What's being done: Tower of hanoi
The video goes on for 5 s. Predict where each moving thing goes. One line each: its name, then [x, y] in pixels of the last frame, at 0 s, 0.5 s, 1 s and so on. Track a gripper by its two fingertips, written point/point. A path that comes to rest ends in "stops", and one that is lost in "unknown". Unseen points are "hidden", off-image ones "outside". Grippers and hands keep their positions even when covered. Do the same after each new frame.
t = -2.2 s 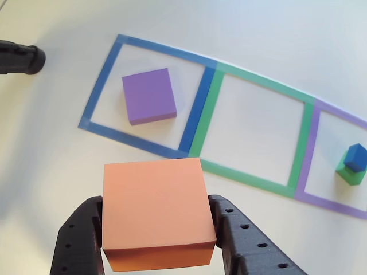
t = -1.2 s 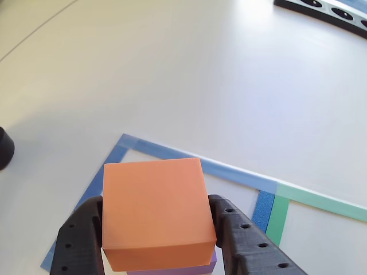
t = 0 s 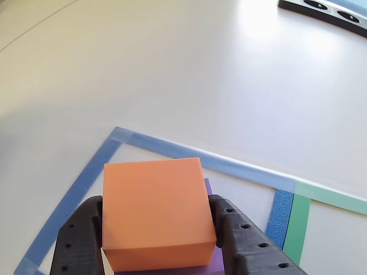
orange block: [157, 214] [157, 214] [154, 238] [151, 268] [73, 142] [15, 156] hidden hidden hidden hidden hidden
small blue cube: hidden hidden hidden hidden [310, 153] [216, 98] [176, 113] [155, 146] [145, 170] [146, 188] [136, 209]
green cube: hidden hidden hidden hidden [310, 164] [222, 108] [188, 124] [171, 162] [165, 190] [168, 210] [161, 232]
black gripper: [98, 198]/[212, 197] [75, 200]/[212, 197] [87, 199]/[211, 197] [107, 197]/[210, 197] [182, 199]/[210, 197] [182, 199]/[210, 197] [134, 204]/[210, 197] [54, 211]/[210, 197] [5, 215]/[210, 197] stops

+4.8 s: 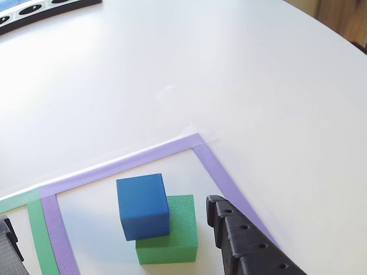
small blue cube: [143, 207] [126, 211] [109, 216] [142, 240] [142, 232] [148, 230] [162, 219] [165, 212] [177, 207] stops
green cube: [167, 230] [153, 236] [139, 243] [170, 264] [171, 259] [176, 258] [187, 249] [190, 244] [203, 240] [215, 243] [234, 252]
black gripper: [5, 216]/[210, 197] [8, 215]/[210, 197] [12, 214]/[210, 197] [28, 209]/[210, 197] [37, 207]/[210, 197] [53, 204]/[210, 197] [74, 200]/[210, 197] [97, 197]/[210, 197] [119, 197]/[211, 197] [135, 197]/[212, 197] [145, 197]/[213, 197]

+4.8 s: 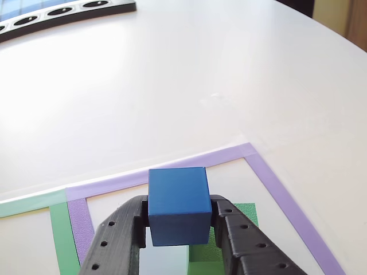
orange block: hidden hidden [4, 207] [36, 131] [8, 158] hidden hidden hidden hidden hidden hidden
small blue cube: [179, 206] [179, 206] [179, 206] [179, 206] [179, 206] [179, 206] [179, 206] [179, 206] [179, 206] [174, 218] [170, 237]
green cube: [223, 244] [250, 263] [261, 173] [278, 120] [328, 140] [357, 183] [365, 200] hidden hidden [364, 209] [346, 221]
black gripper: [145, 197]/[213, 197] [145, 197]/[213, 197] [145, 197]/[213, 197] [145, 197]/[213, 197] [145, 197]/[213, 197] [145, 197]/[213, 197] [145, 197]/[213, 197] [145, 197]/[213, 197] [145, 197]/[213, 197] [96, 199]/[211, 197] [117, 199]/[210, 197]

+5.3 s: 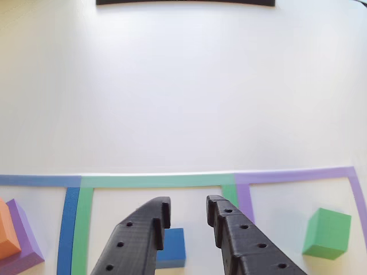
orange block: [3, 230] [3, 180] hidden hidden hidden hidden hidden hidden hidden hidden hidden
small blue cube: [169, 248] [109, 154] [69, 126] [7, 194] hidden hidden hidden hidden hidden hidden hidden
green cube: [327, 234] [229, 128] [169, 82] [121, 119] [122, 180] [106, 187] [104, 202] [126, 212] [136, 210] [146, 209] [158, 208]
black gripper: [167, 198]/[210, 197] [181, 199]/[210, 197] [176, 199]/[210, 197] [65, 203]/[210, 197] [4, 219]/[210, 197] [0, 221]/[210, 197] [0, 220]/[210, 197] [5, 217]/[210, 197] [45, 209]/[210, 197] [84, 201]/[210, 197] [110, 197]/[212, 197]

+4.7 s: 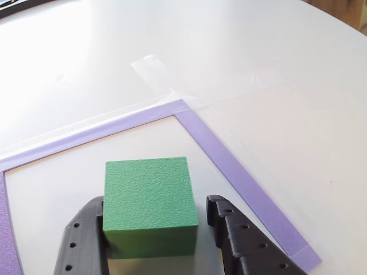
orange block: hidden hidden hidden [6, 232] [76, 143] [105, 101] [114, 164] [125, 197] [137, 218] [146, 241] [151, 234]
small blue cube: hidden hidden hidden hidden [212, 141] [241, 131] [291, 215] [323, 255] [343, 273] hidden hidden
green cube: [150, 208] [166, 208] [169, 208] stops
black gripper: [102, 198]/[210, 197] [117, 197]/[214, 197] [120, 197]/[214, 197] stops

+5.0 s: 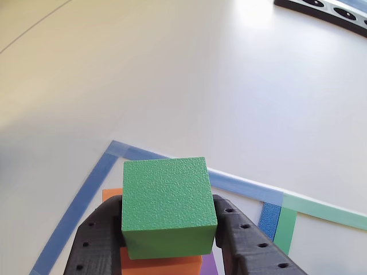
orange block: [151, 234] [159, 238] [158, 243] hidden [58, 163] [27, 153] hidden hidden hidden hidden hidden
small blue cube: hidden hidden hidden hidden [171, 162] [134, 133] [105, 140] [113, 178] [137, 202] [154, 207] [160, 206]
green cube: [169, 208] [167, 217] [167, 222] hidden [55, 155] [23, 146] hidden hidden hidden hidden hidden
black gripper: [120, 197]/[214, 197] [112, 197]/[213, 197] [71, 200]/[212, 197] [135, 198]/[210, 197] [174, 199]/[210, 197] [179, 199]/[210, 197] [103, 201]/[210, 197] [40, 206]/[210, 197] [28, 208]/[210, 197] [25, 209]/[210, 197] [28, 208]/[210, 197]

